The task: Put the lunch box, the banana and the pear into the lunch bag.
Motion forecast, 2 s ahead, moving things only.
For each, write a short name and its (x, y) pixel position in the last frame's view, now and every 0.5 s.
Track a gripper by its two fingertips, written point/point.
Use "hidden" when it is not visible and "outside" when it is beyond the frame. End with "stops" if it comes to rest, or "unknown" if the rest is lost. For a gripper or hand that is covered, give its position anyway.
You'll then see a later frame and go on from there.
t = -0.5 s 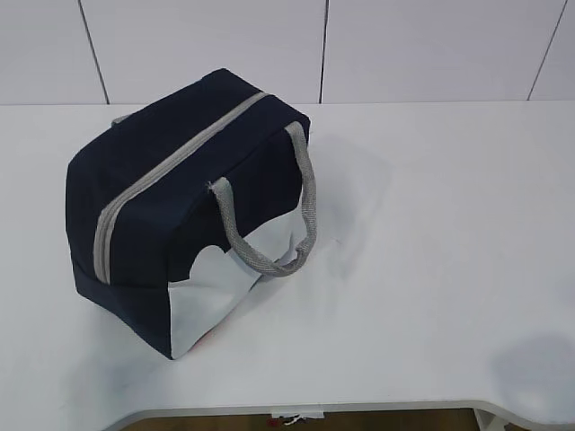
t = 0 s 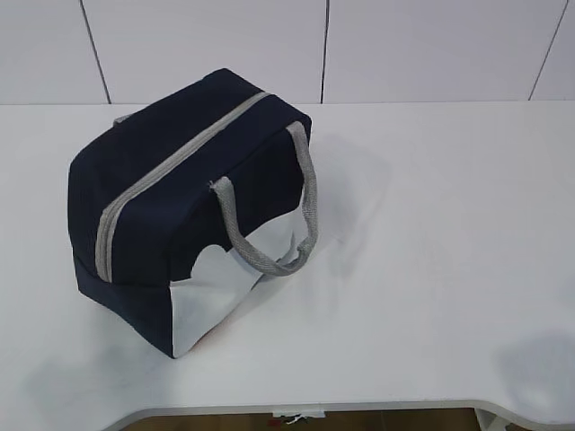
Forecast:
robot's right gripper: outside outside (208, 53)/outside outside outside

